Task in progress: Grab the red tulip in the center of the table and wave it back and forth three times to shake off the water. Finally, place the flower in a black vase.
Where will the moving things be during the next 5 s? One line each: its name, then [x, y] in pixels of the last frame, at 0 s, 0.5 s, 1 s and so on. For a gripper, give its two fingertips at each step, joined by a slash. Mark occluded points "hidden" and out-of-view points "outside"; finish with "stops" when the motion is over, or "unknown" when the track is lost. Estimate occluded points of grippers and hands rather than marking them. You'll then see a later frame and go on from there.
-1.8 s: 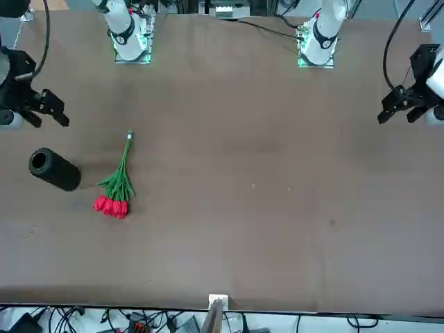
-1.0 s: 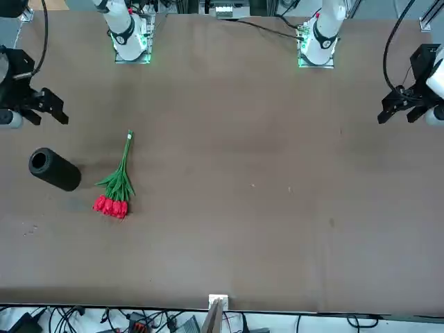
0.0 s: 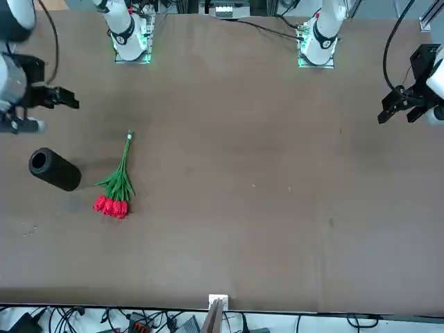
red tulip bouquet: [117, 185] [117, 185] [117, 185] [117, 185] [117, 185] [117, 185] [118, 184] [119, 184] [118, 183] [116, 185] [97, 193]
left gripper: [78, 107]/[53, 107] [94, 133]/[72, 133] [111, 159]/[92, 160] [127, 185]/[111, 186] [128, 182]/[111, 183] [129, 179]/[111, 179] [129, 177]/[113, 178] [129, 177]/[117, 177] [126, 177]/[118, 177] [123, 178]/[116, 178] [109, 183]/[98, 181]

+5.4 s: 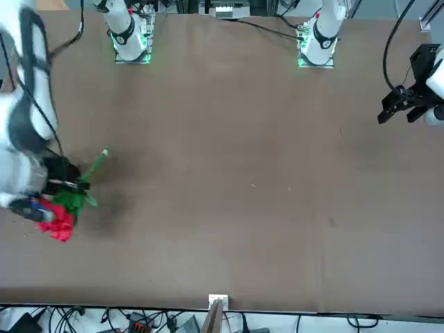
red tulip bouquet: [71, 201] [2, 171] [7, 163] [12, 156] [15, 150] hidden hidden hidden hidden [49, 131] [11, 129]
left gripper: [89, 186]/[75, 183] outside outside outside [33, 137]/[22, 140] outside outside outside outside [97, 122]/[87, 126] outside

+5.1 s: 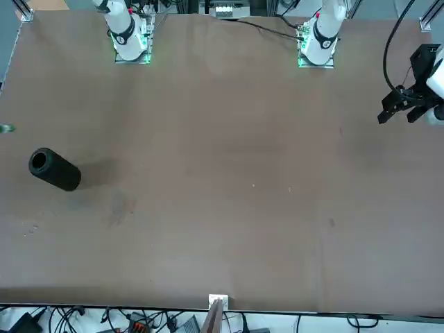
red tulip bouquet: [1, 128] [11, 139] [21, 149] [33, 139] [13, 131] [1, 137] [3, 153] [5, 158] [7, 161] [10, 162] [14, 162]
left gripper: outside outside [44, 136]/[33, 139] [72, 128]/[62, 132] outside outside outside outside [2, 160]/[0, 165] [12, 160]/[4, 164] [20, 147]/[7, 144]

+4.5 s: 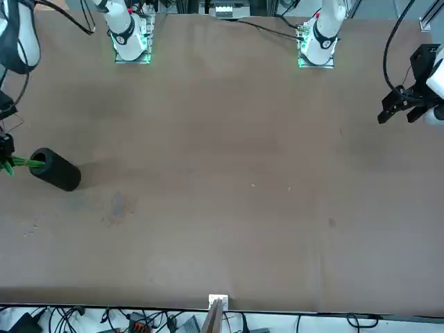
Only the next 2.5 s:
red tulip bouquet: [10, 162] [14, 162] [19, 161] [25, 146] stops
left gripper: [12, 160]/[4, 164] [20, 147]/[7, 144] [28, 135]/[9, 123] [32, 105]/[9, 95] [38, 113]/[10, 107] [54, 126]/[25, 127]

